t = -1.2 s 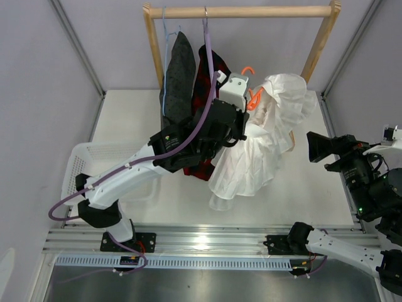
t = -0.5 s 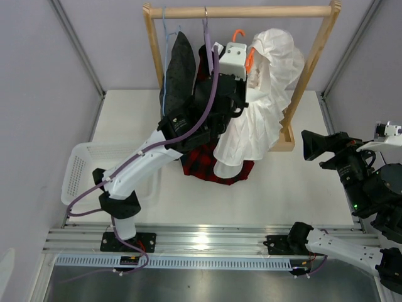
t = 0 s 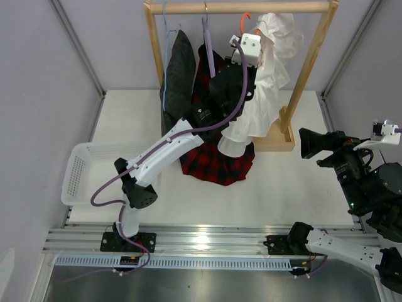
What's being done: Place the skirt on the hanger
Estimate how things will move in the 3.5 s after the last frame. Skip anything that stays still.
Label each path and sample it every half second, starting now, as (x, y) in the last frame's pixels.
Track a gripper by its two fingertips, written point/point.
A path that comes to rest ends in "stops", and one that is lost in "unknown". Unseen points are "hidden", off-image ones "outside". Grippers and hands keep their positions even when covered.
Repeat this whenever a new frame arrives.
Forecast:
white ruffled skirt: (261, 82) (261, 73) (261, 67) (258, 63) (256, 61) (252, 66) (238, 77) (241, 79)
orange plastic hanger: (252, 42) (250, 36) (248, 33) (245, 29) (243, 27) (245, 29) (243, 31) (245, 35)
robot's left gripper: (246, 58)/(247, 59) (244, 49)/(245, 49) (242, 43)/(243, 43) (239, 39)/(241, 39) (237, 38)/(239, 38) (242, 40)/(244, 41) (236, 31)/(250, 33) (216, 43)/(234, 48)
robot's right gripper: (301, 127)/(326, 131) (297, 126)/(323, 129) (298, 129)/(324, 132) (298, 132)/(324, 134) (297, 132)/(323, 134) (294, 133)/(320, 135) (294, 134)/(320, 136) (289, 137)/(316, 139)

